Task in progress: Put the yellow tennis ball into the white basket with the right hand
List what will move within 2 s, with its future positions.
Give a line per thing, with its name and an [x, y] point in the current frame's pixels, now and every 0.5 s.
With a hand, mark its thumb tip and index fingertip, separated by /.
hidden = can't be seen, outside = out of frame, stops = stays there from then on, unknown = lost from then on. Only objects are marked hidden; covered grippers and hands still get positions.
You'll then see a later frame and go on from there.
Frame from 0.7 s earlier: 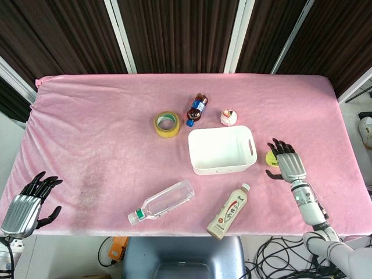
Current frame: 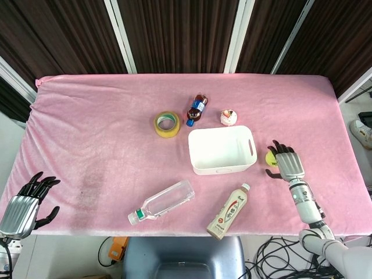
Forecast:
yellow tennis ball: [274, 159] [284, 160] [270, 155] [237, 145] [231, 143]
right robot hand: [266, 170]/[268, 147] [274, 155]/[276, 149] [259, 148]/[261, 142] [220, 156]/[223, 122] [237, 184]/[240, 146]

